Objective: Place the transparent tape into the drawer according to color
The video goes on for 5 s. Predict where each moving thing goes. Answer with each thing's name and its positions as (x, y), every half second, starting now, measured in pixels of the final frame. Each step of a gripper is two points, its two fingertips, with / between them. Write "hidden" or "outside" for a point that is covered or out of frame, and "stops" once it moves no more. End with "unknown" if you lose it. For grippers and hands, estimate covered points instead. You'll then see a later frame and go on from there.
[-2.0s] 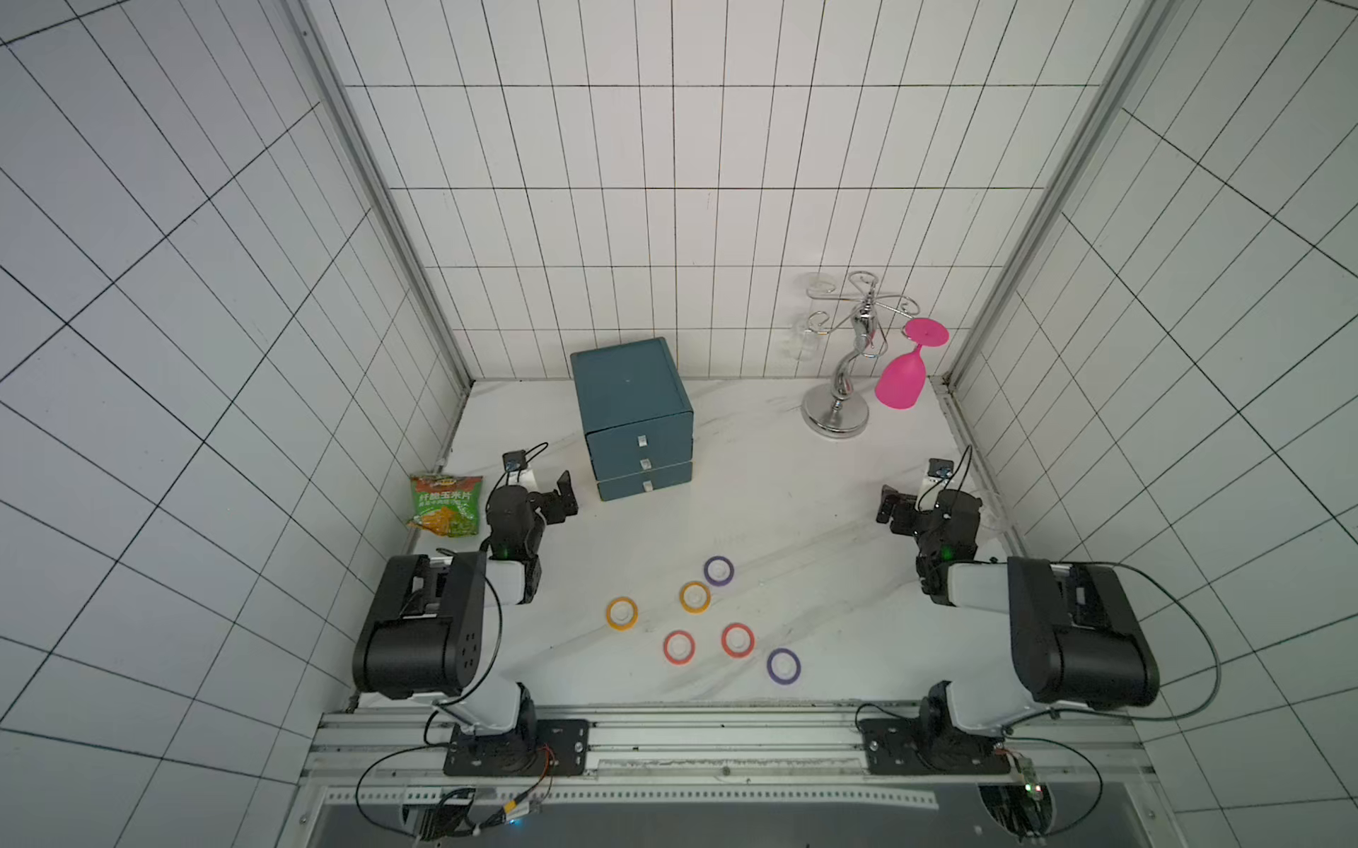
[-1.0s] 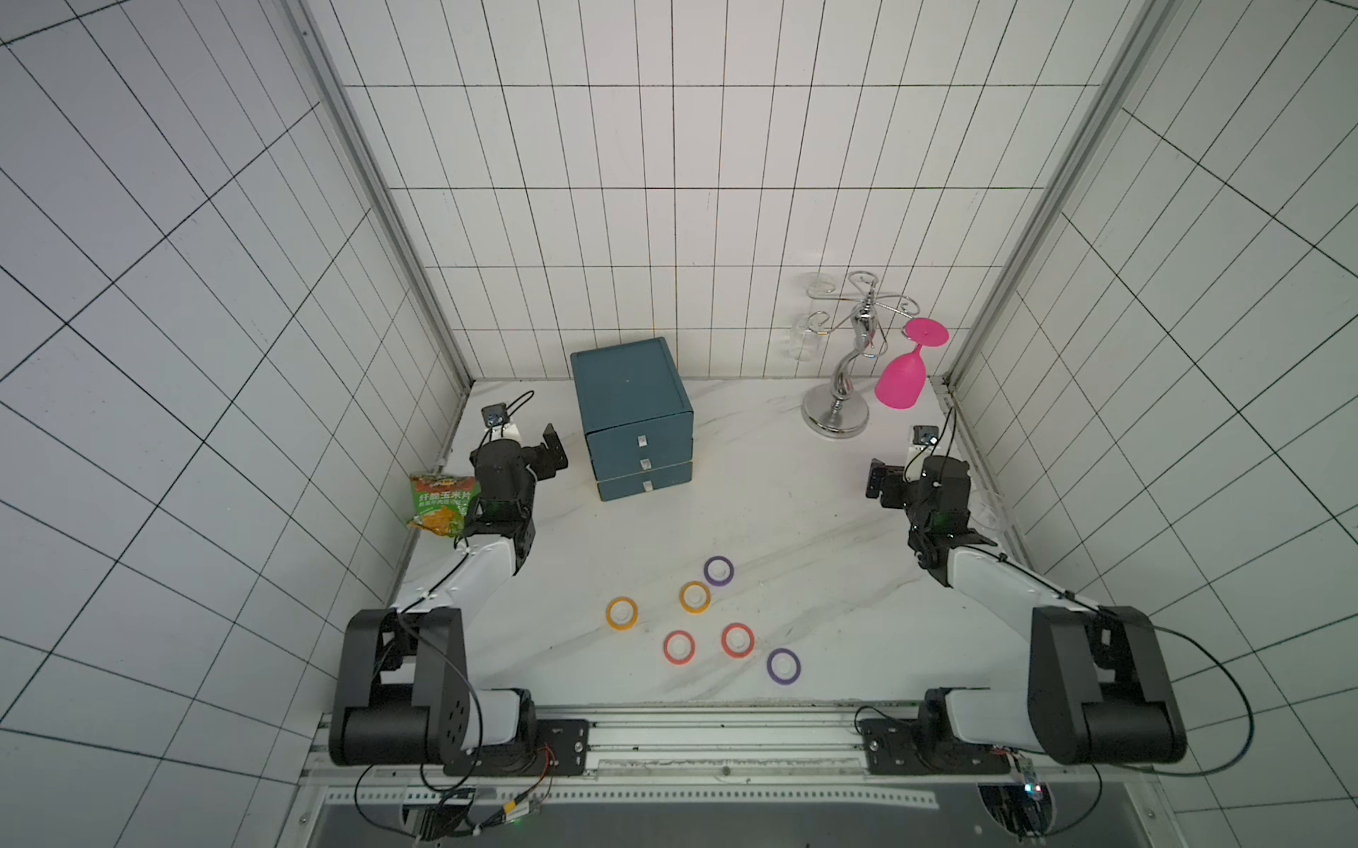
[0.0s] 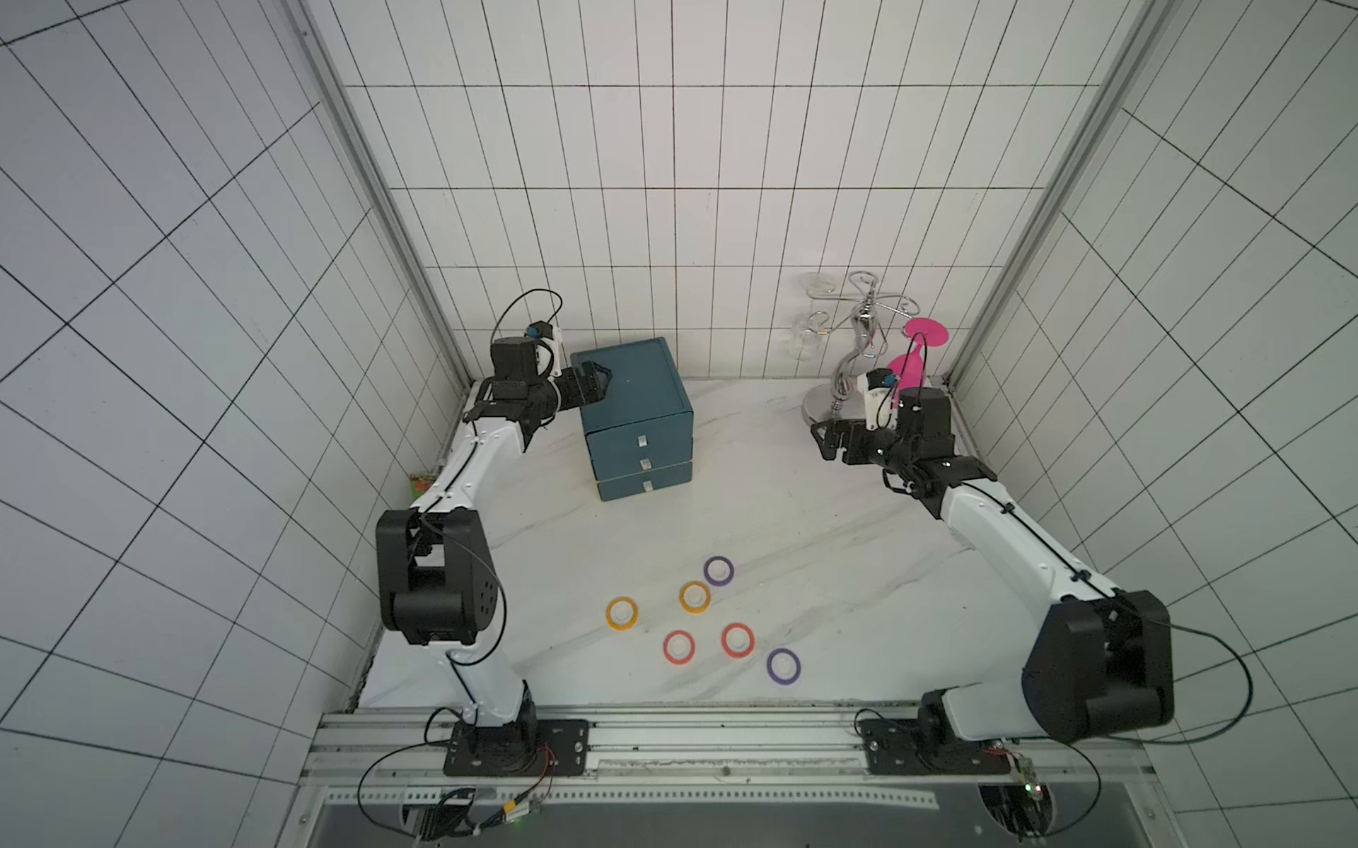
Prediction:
teal drawer cabinet: (632, 416) (673, 417) stops
teal drawer with white tab: (639, 428) (681, 426) (690, 426) (690, 426) (690, 426) (690, 426) (690, 426) (696, 441) (702, 452) stops
teal drawer with white tab: (641, 454) (681, 452) (690, 452) (690, 452) (690, 452) (690, 452) (690, 452) hidden hidden hidden hidden
robot's left gripper: (573, 384)/(611, 374) (620, 390)/(658, 384) (611, 403)/(649, 395) (617, 407)/(653, 399) (617, 409)/(652, 402) (617, 409)/(652, 402) (617, 409)/(652, 402) (616, 409)/(651, 402) (617, 409)/(652, 402) (611, 406)/(650, 398) (592, 441)/(634, 429)
robot's right gripper: (811, 428)/(855, 428) (780, 445)/(822, 440) (719, 447)/(748, 443) (698, 441)/(717, 443) (693, 434)/(707, 438) (692, 435)/(700, 438) (693, 438)/(694, 439) (704, 459)/(705, 460) (710, 485)/(711, 485) (718, 513)/(753, 513) (753, 606)/(800, 594)

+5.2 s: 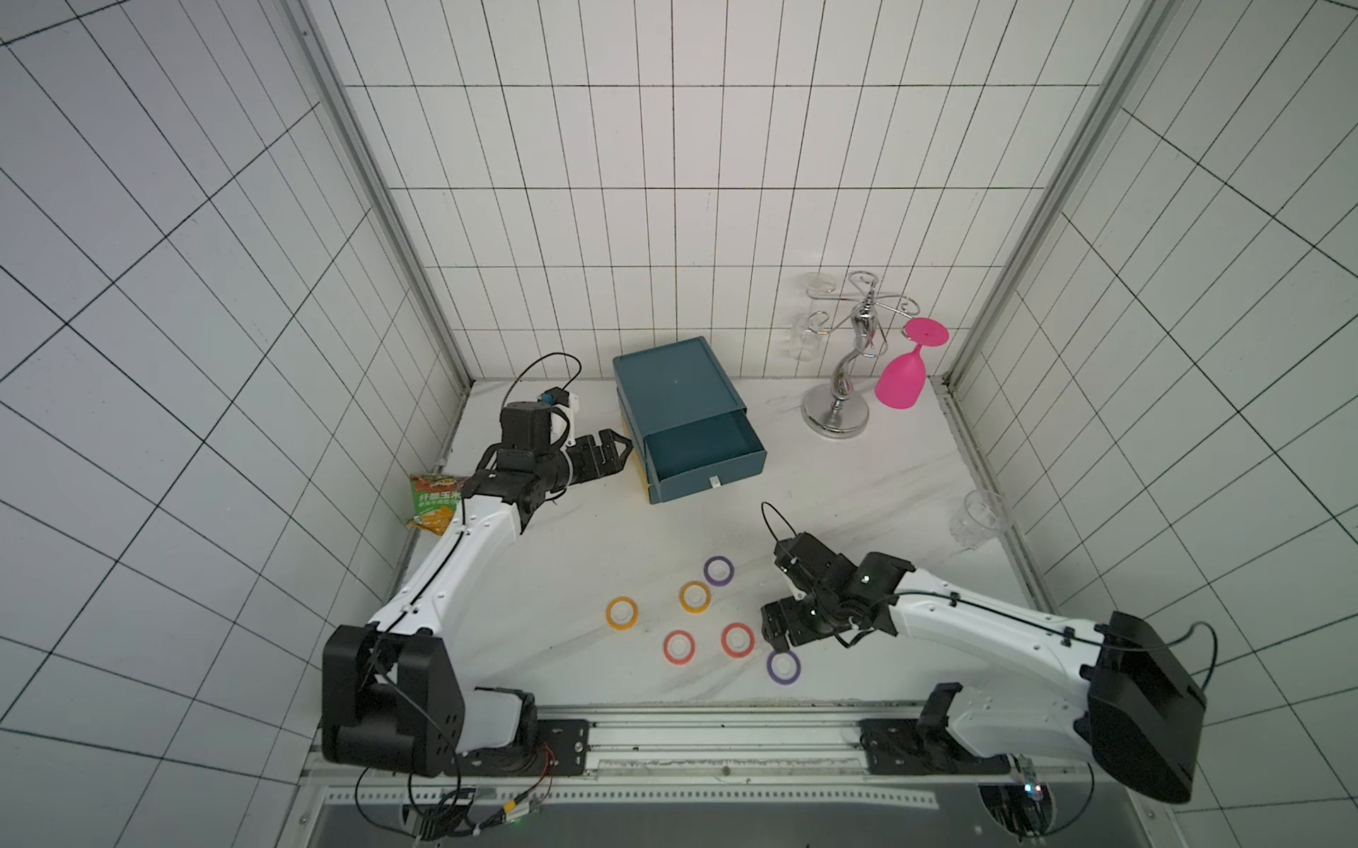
purple tape ring: (783, 666) (783, 666) (785, 665) (790, 650) (777, 552) (749, 454) (721, 442) (716, 456) stops
robot's left gripper: (588, 457)/(630, 444) (582, 484)/(623, 470) (582, 489)/(623, 475) (580, 490)/(622, 476) (581, 503)/(622, 489) stops
robot's right gripper: (764, 636)/(812, 620) (783, 657)/(817, 645) (790, 667)/(809, 659) (797, 661)/(805, 657) (788, 548)/(796, 546) (751, 442)/(760, 440) (724, 435)/(747, 430) (736, 464)/(770, 455) (735, 565)/(776, 554) (721, 570)/(763, 560) (725, 575)/(763, 565)

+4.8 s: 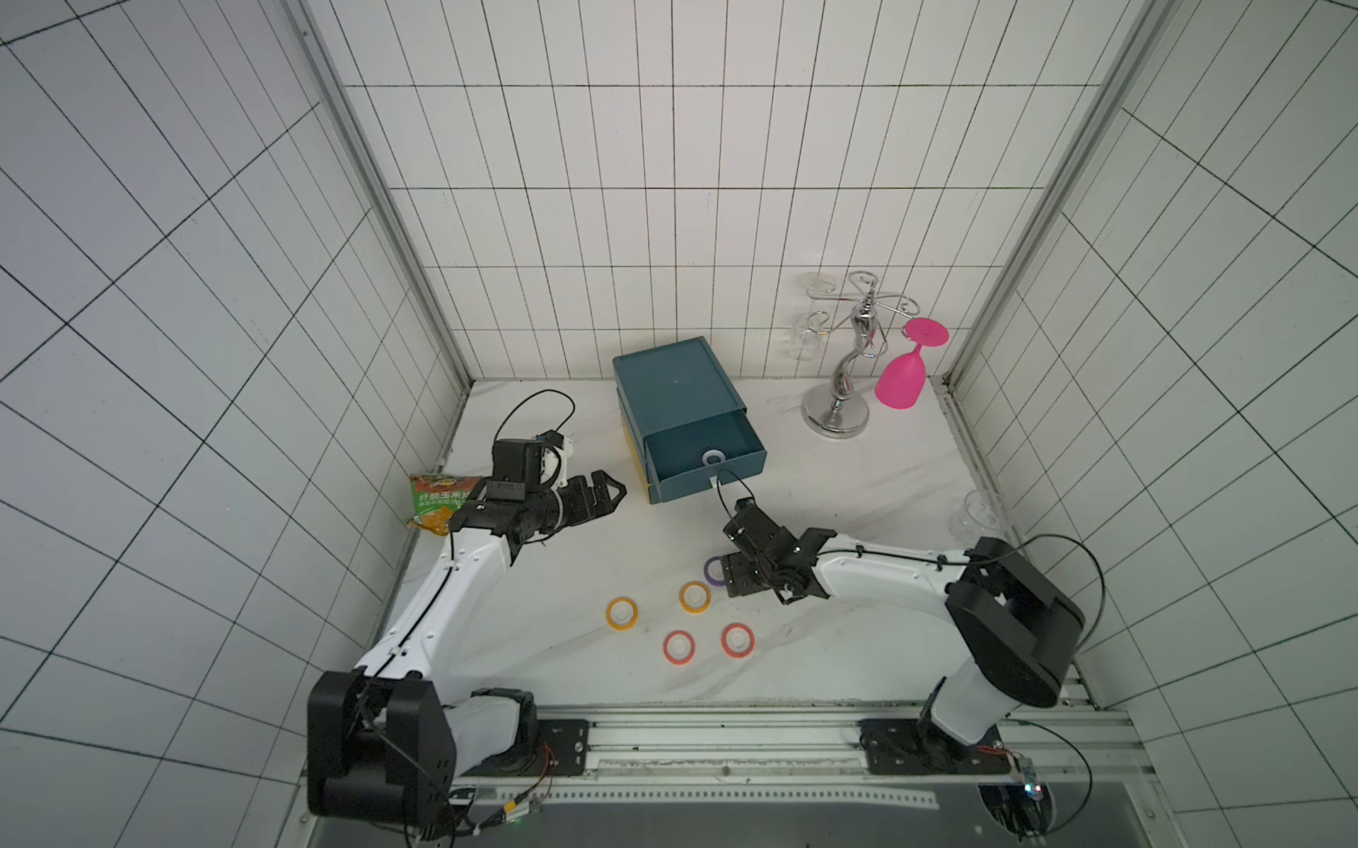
purple tape ring: (719, 570) (717, 568) (717, 568) (723, 572) (730, 576) (748, 573) (753, 499) (736, 451) (724, 455) stops
robot's left gripper: (583, 506)/(623, 490) (581, 505)/(622, 490) (581, 505)/(621, 489) (580, 506)/(621, 490) (580, 506)/(620, 490) (580, 506)/(620, 490) (583, 505)/(623, 489) (585, 488)/(625, 471) (605, 440)/(645, 426) (620, 422)/(653, 411) (627, 420)/(651, 412)
robot's right gripper: (726, 575)/(765, 565) (724, 573)/(761, 563) (718, 570)/(755, 560) (726, 571)/(750, 564) (739, 580)/(748, 577) (755, 574)/(763, 572) (766, 502)/(775, 500) (737, 437)/(746, 435) (713, 443)/(746, 436) (724, 475)/(767, 466) (714, 490)/(745, 483)

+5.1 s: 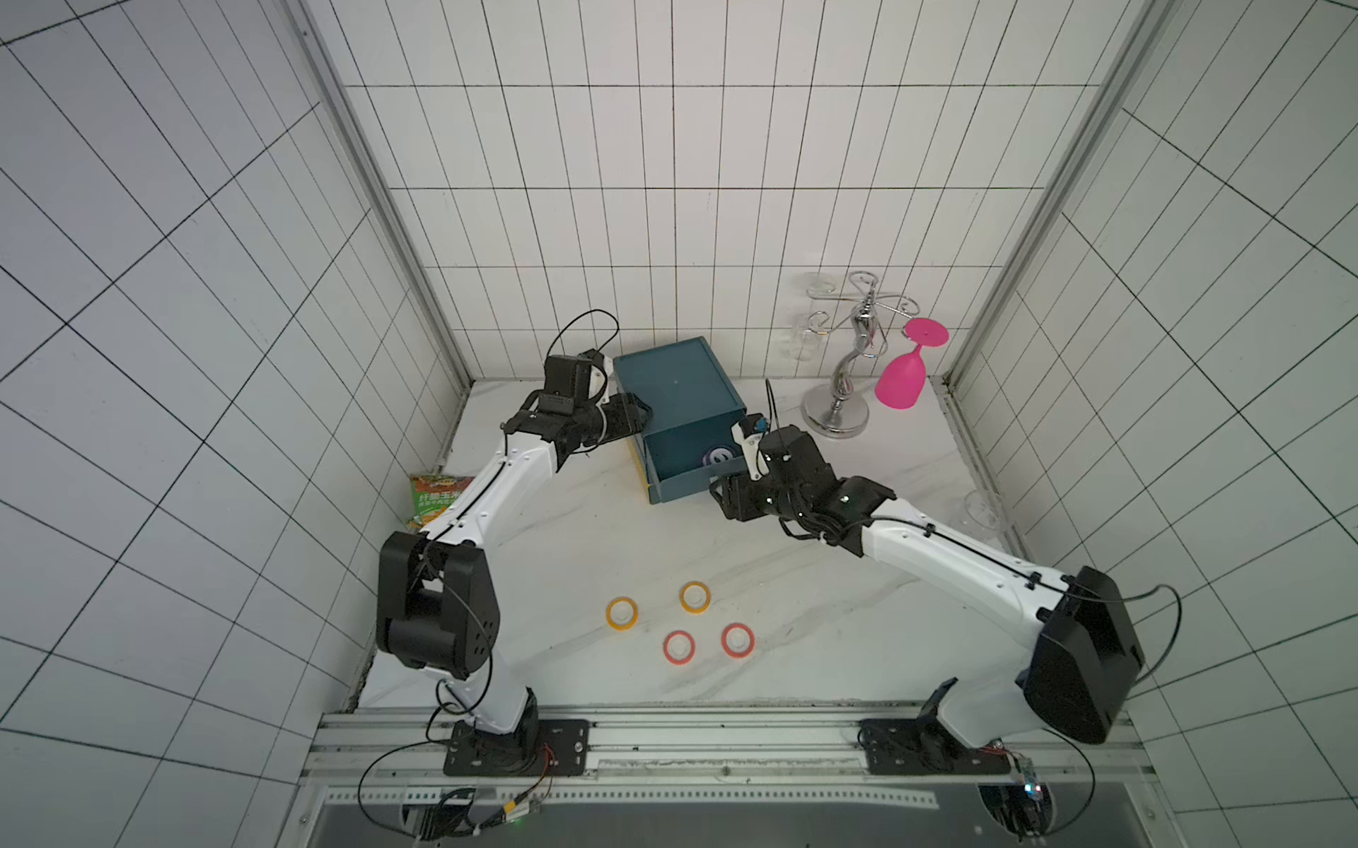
teal drawer with white tab: (702, 452) (697, 443) (691, 430) stops
robot's right gripper: (710, 489)/(740, 482) (698, 471)/(728, 462) (679, 450)/(708, 441) (675, 445)/(704, 435) (687, 474)/(715, 472) (691, 462)/(711, 467) (692, 460)/(704, 465) (698, 463)/(699, 464) (713, 494)/(714, 494) (708, 516)/(727, 521) (718, 590)/(753, 582)

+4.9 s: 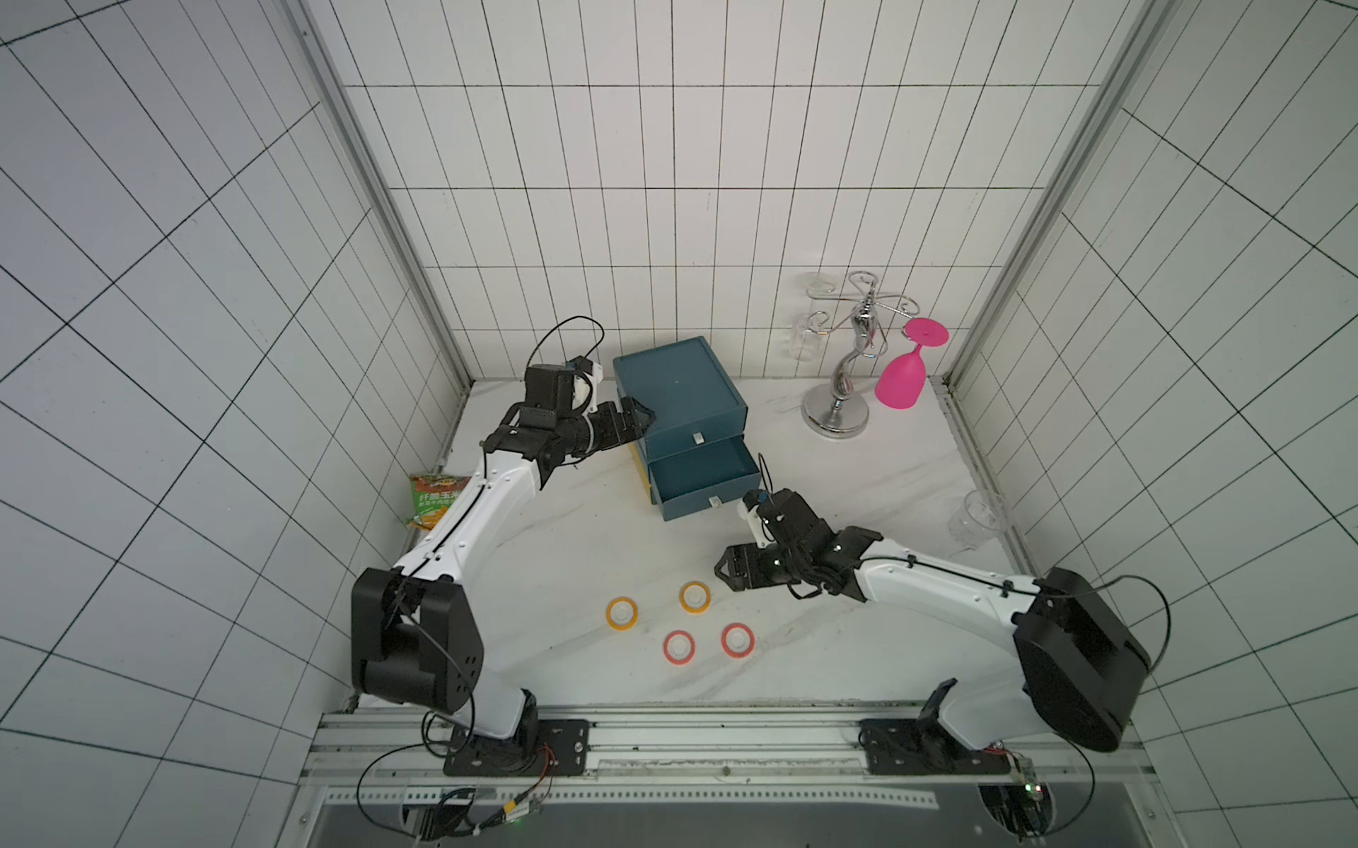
red tape ring: (736, 638) (736, 638) (737, 638) (738, 640) (737, 627) (741, 555) (733, 478) (721, 466) (717, 481) stops
robot's left gripper: (614, 430)/(653, 416) (594, 475)/(632, 459) (591, 496)/(630, 478) (590, 497)/(628, 479) (589, 497)/(628, 479) (591, 497)/(629, 479) (593, 499)/(630, 481) (594, 502)/(631, 484) (594, 502)/(631, 484) (591, 511)/(628, 492) (583, 523)/(622, 501)
robot's right gripper: (715, 573)/(748, 568) (736, 633)/(766, 617) (740, 639)/(762, 624) (744, 639)/(751, 633) (744, 626)/(752, 621) (750, 553)/(758, 549) (741, 474)/(749, 472) (729, 458)/(737, 456) (714, 463)/(740, 456) (698, 573)/(729, 552) (689, 641)/(717, 612)

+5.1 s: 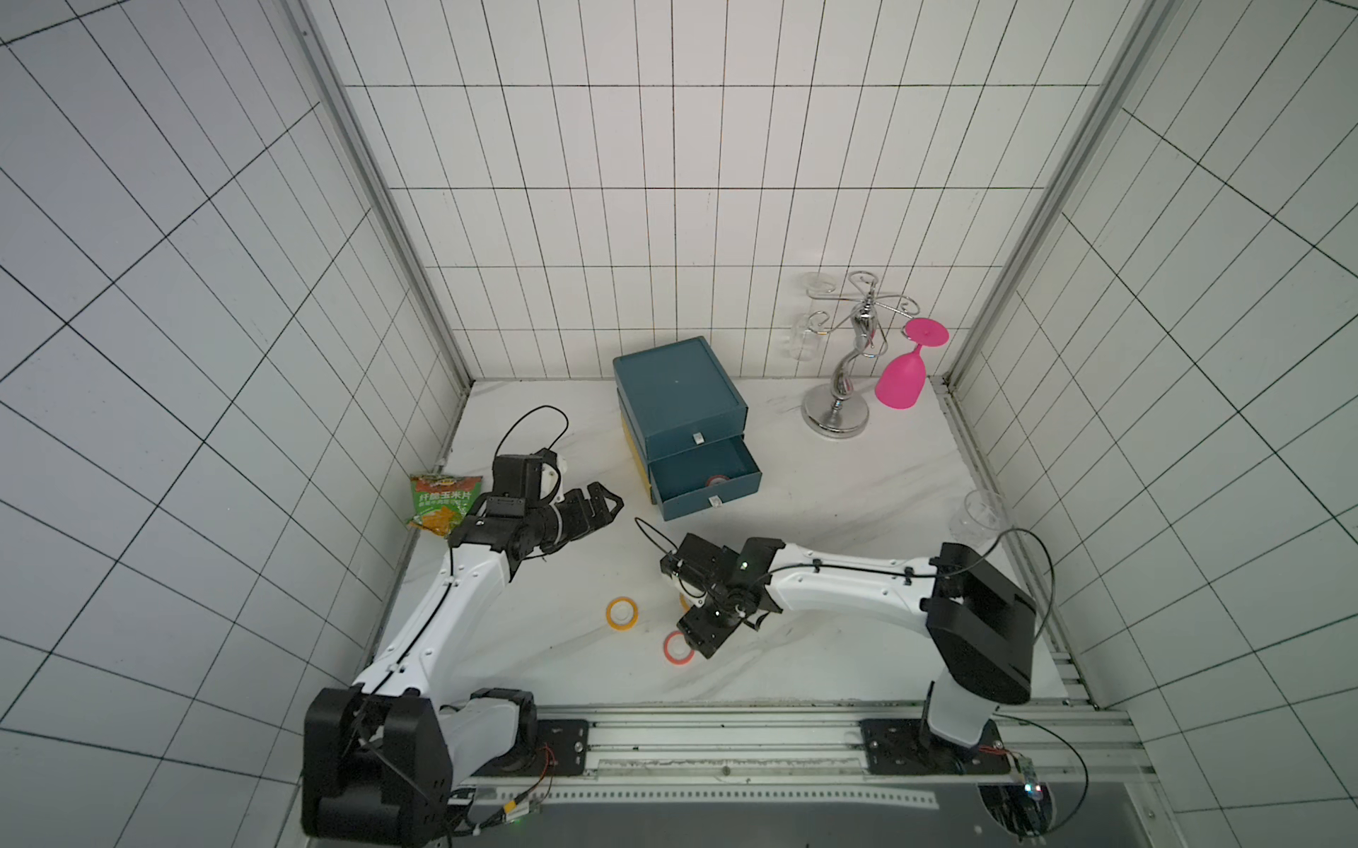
red tape ring: (679, 647) (679, 647) (679, 647) (682, 642) (699, 572) (710, 471) (702, 481) (700, 483) (700, 483) (697, 477) (692, 464)
robot's left gripper: (581, 524)/(620, 503) (578, 528)/(617, 506) (576, 531)/(616, 508) (576, 531)/(615, 508) (580, 528)/(618, 506) (595, 501)/(632, 481) (605, 464)/(641, 445) (622, 421)/(660, 406) (632, 422)/(661, 412) stops
robot's right gripper: (690, 646)/(716, 617) (678, 644)/(699, 621) (680, 649)/(696, 631) (685, 643)/(691, 637) (706, 565)/(712, 561) (716, 466)/(723, 464) (706, 466)/(722, 460) (709, 475)/(744, 465) (710, 508)/(743, 500) (703, 493)/(724, 487) (695, 484)/(714, 477)

